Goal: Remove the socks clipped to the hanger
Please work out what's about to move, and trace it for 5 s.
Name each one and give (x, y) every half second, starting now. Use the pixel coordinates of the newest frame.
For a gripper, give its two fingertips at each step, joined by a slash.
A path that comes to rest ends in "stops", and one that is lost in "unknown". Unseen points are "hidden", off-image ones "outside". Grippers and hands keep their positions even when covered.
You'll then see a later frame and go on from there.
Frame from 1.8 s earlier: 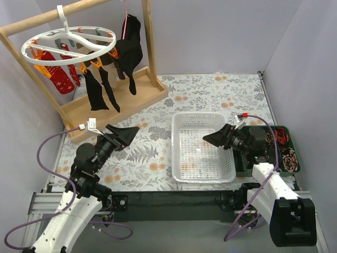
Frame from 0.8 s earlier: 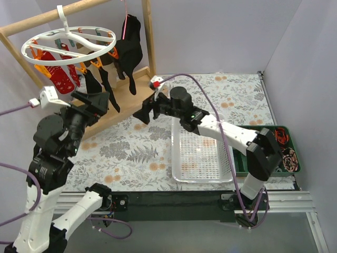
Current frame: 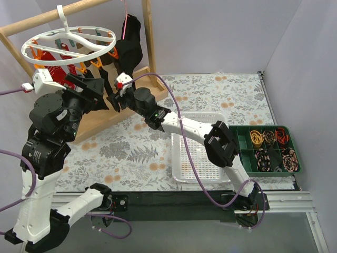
black sock: (108, 89) (112, 91) (114, 92) (116, 93) (117, 93) (116, 94) stops
robot's left gripper: (90, 90)/(101, 78) (89, 108)/(101, 97) (102, 119)/(116, 109) (99, 82)/(114, 68) (95, 72)/(107, 62) (93, 65)/(105, 55) (92, 65)/(105, 56) (96, 62)/(101, 59) (97, 62)/(101, 59) (89, 60)/(100, 53) (95, 56)/(99, 53)
robot's right gripper: (107, 97)/(116, 89) (115, 97)/(115, 97) (115, 99)/(115, 99) (118, 104)/(118, 104) (118, 105)/(118, 105) (118, 106)/(118, 106) (118, 106)/(118, 106) (119, 107)/(119, 107) (121, 109)/(121, 109) (123, 107)/(123, 107) (125, 108)/(125, 108)

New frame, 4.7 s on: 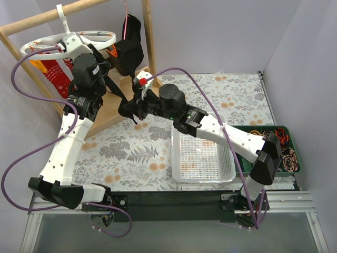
black sock: (118, 94) (119, 96) (141, 116) (162, 115) (196, 132) (192, 153) stops
black sock: (92, 90) (93, 90) hidden (105, 95) (102, 93) (98, 95) (95, 94) (95, 92) (95, 92) (94, 94) (101, 94)
robot's left gripper: (92, 58)/(99, 53) (93, 57)/(101, 52) (84, 57)/(99, 47) (98, 59)/(114, 52) (107, 62)/(123, 58) (96, 54)/(113, 52) (69, 60)/(86, 57) (51, 69)/(70, 64) (45, 78)/(62, 71) (57, 85)/(72, 77) (85, 77)/(98, 68)
robot's right gripper: (123, 106)/(123, 106) (126, 110)/(126, 110) (127, 109)/(127, 109) (164, 107)/(164, 107) (192, 127)/(192, 127) (184, 144)/(196, 139) (133, 117)/(146, 104) (94, 108)/(106, 94) (93, 100)/(96, 97) (96, 103)/(96, 103) (103, 101)/(103, 101)

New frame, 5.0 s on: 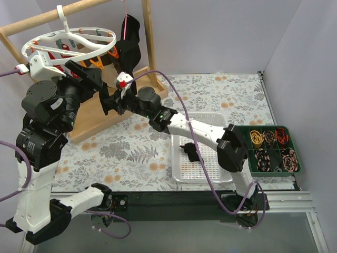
black sock: (102, 94) (104, 94) (105, 95) (106, 97) (108, 98) (113, 103) (121, 114) (151, 107) (184, 134) (189, 142) (189, 143)
robot's left gripper: (85, 77)/(99, 68) (74, 77)/(86, 67) (75, 83)/(90, 73) (77, 83)/(90, 71) (71, 77)/(85, 66) (75, 69)/(85, 63) (75, 65)/(82, 61) (80, 64)/(87, 60) (79, 66)/(86, 62) (73, 67)/(88, 60) (78, 69)/(90, 64)
robot's right gripper: (104, 100)/(104, 100) (107, 102)/(107, 102) (107, 104)/(107, 104) (110, 105)/(110, 105) (112, 108)/(112, 108) (113, 107)/(113, 107) (114, 107)/(114, 107) (152, 99)/(152, 99) (186, 129)/(186, 129) (184, 137)/(195, 131) (154, 117)/(166, 107)

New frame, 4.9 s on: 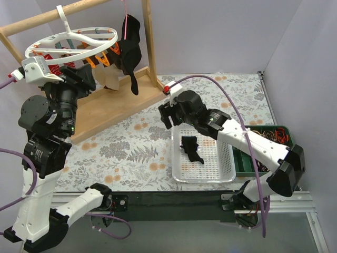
brown sock: (119, 63) (119, 64) (119, 64) (119, 64) (118, 64) (115, 70) (106, 79) (101, 90) (99, 96) (101, 99) (104, 99)
brown sock: (113, 57) (113, 57) (113, 57) (113, 57) (113, 57) (114, 59) (116, 65) (116, 75) (114, 80) stops
white round clip hanger: (72, 45) (70, 46) (70, 46) (70, 46) (70, 46) (67, 46) (66, 46) (63, 45) stops
robot's left gripper: (76, 68)/(90, 63) (74, 76)/(84, 72) (60, 85)/(69, 82) (65, 89)/(74, 86) (69, 89)/(78, 86) (75, 86)/(84, 84) (80, 83)/(89, 79) (104, 107)/(115, 101) (94, 116)/(102, 108) (95, 80)/(103, 72) (83, 69)/(91, 61)
robot's right gripper: (161, 119)/(173, 110) (113, 92)/(121, 85) (114, 81)/(121, 77) (121, 74)/(128, 70) (120, 67)/(121, 66) (115, 77)/(115, 77) (105, 83)/(105, 83) (105, 102)/(105, 102) (103, 110)/(103, 110) (103, 109)/(103, 109) (106, 108)/(106, 108)

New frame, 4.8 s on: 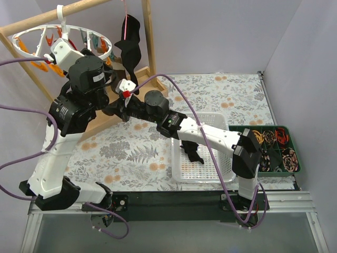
brown sock: (104, 99) (105, 99) (106, 99) (123, 105) (150, 113) (185, 130) (197, 149) stops
brown sock: (113, 81) (112, 80) (113, 82) (110, 87) (108, 90) (107, 93) (106, 91) (106, 88) (107, 89) (108, 91) (109, 92)
white round clip hanger: (62, 44) (61, 44) (61, 44) (62, 46) (63, 49) (63, 52) stops
robot's left gripper: (92, 69)/(100, 60) (87, 72)/(95, 65) (89, 76)/(97, 69) (91, 73)/(96, 70) (78, 77)/(83, 74) (78, 78)/(83, 76) (78, 79)/(84, 76) (80, 79)/(85, 76) stops
robot's right gripper: (105, 107)/(105, 107) (108, 109)/(108, 109) (109, 109)/(109, 109) (113, 114)/(113, 114) (154, 110)/(154, 110) (188, 134)/(188, 134) (182, 134)/(195, 127) (134, 113)/(144, 102) (106, 105)/(116, 92) (104, 101)/(112, 91) (105, 88)/(106, 87)

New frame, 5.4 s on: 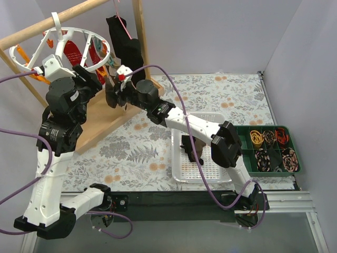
brown sock: (111, 93) (112, 92) (110, 96) (110, 96) (111, 97) (119, 102) (143, 112) (167, 129) (186, 147) (184, 151) (184, 151)
robot's left gripper: (82, 82)/(94, 74) (93, 76)/(104, 68) (97, 80)/(107, 70) (95, 76)/(105, 66) (98, 74)/(104, 69) (98, 73)/(103, 69) (98, 73)/(103, 70) (99, 73)/(105, 70) (98, 77)/(103, 73) stops
robot's right gripper: (106, 91)/(106, 91) (106, 89)/(106, 89) (105, 94)/(105, 94) (105, 95)/(105, 95) (105, 95)/(105, 95) (109, 99)/(109, 99) (139, 111)/(139, 111) (177, 130)/(177, 130) (183, 145)/(189, 142) (161, 124)/(171, 117) (125, 104)/(135, 94)

